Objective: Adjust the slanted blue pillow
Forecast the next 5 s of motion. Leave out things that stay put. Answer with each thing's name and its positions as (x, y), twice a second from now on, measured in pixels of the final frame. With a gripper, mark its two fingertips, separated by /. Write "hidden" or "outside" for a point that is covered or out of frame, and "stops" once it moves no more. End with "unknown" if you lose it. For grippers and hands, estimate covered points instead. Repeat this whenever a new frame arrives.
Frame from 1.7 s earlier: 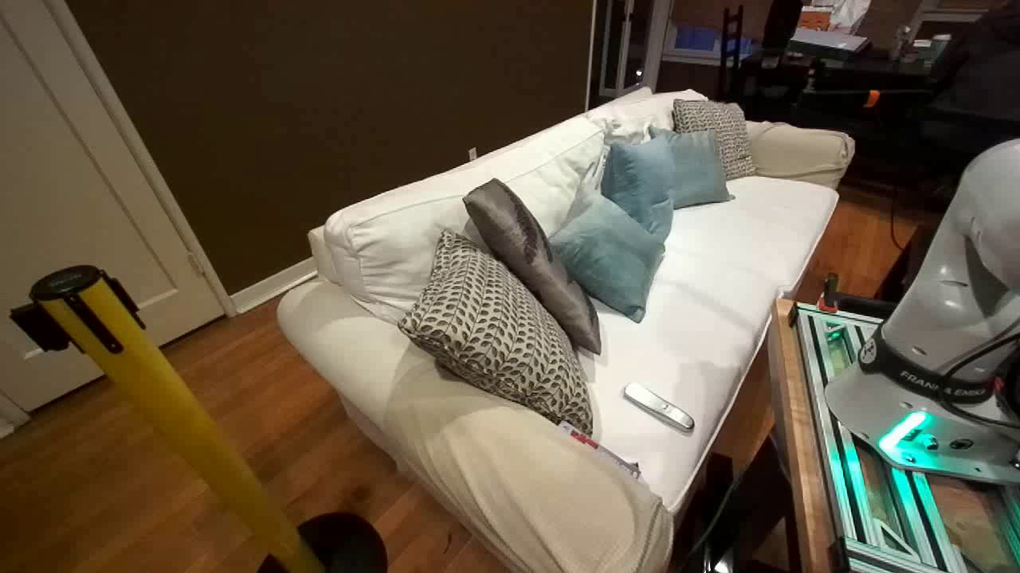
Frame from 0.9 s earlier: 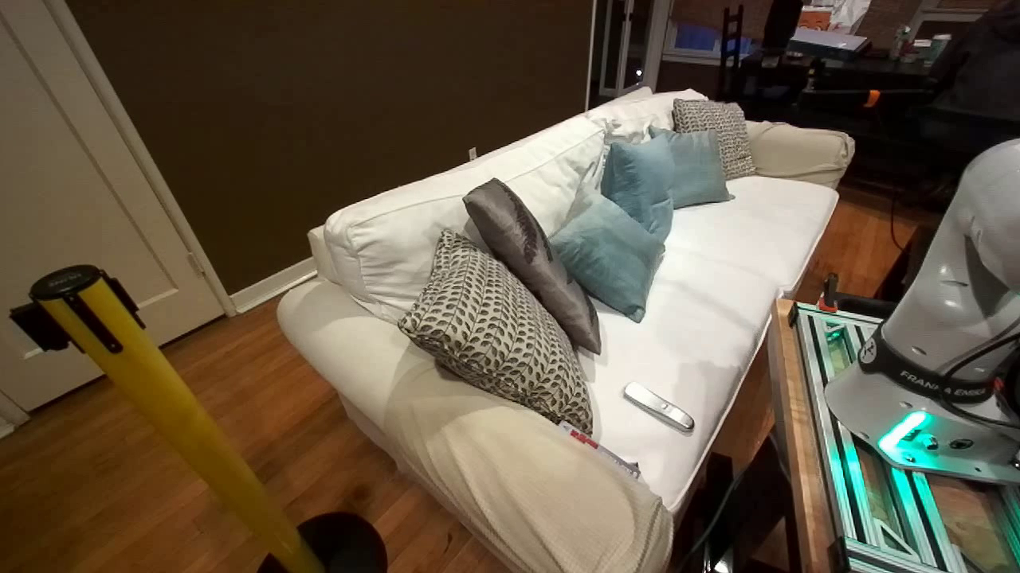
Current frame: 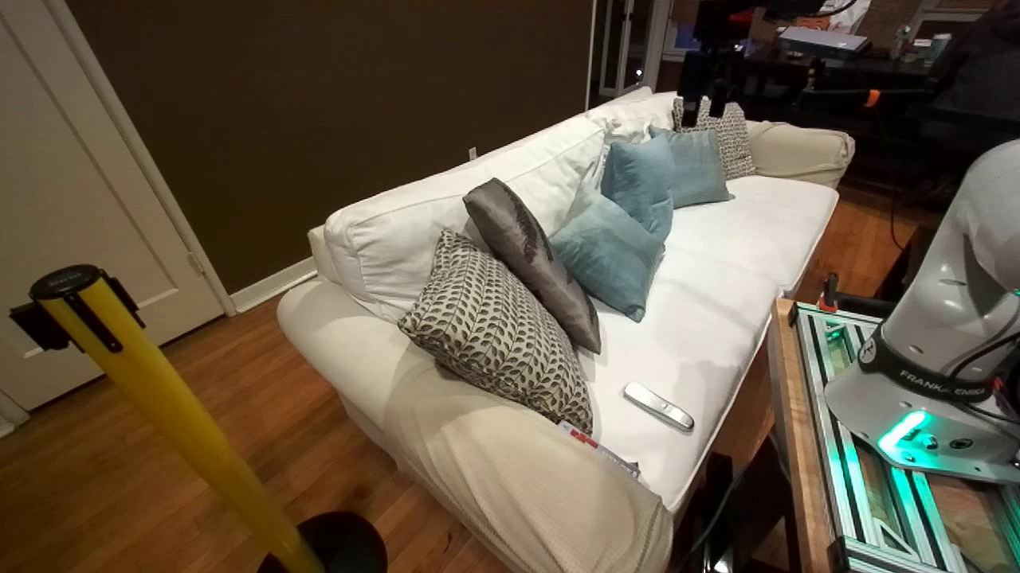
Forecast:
gripper: (715, 116)/(691, 127) (686, 134)/(653, 141) (661, 153)/(627, 155) (653, 173)/(619, 173) (651, 173)/(617, 173) (622, 192)/(588, 190) (594, 207)/(563, 202) (593, 212)/(563, 206) (590, 215)/(562, 208) (590, 221)/(562, 214) (586, 233)/(559, 226)

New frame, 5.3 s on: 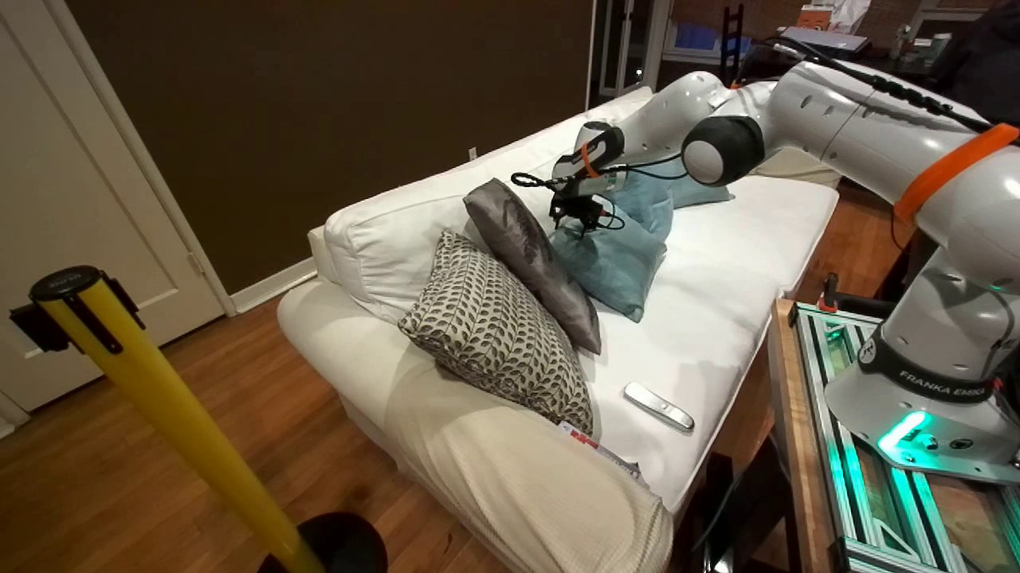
blue pillow: (610, 256) (610, 258) (604, 253) (598, 249) (590, 241) (579, 223) (572, 216) (574, 226) (578, 238) stops
gripper: (583, 235)/(559, 228) (576, 236)/(566, 233) (573, 231)/(569, 230) (573, 216)/(570, 214) (571, 197)/(567, 195) (559, 177)/(556, 174) (555, 163)/(552, 160) (557, 197)/(554, 195) (565, 220)/(561, 218) (568, 222)/(559, 218) (589, 208)/(564, 203)

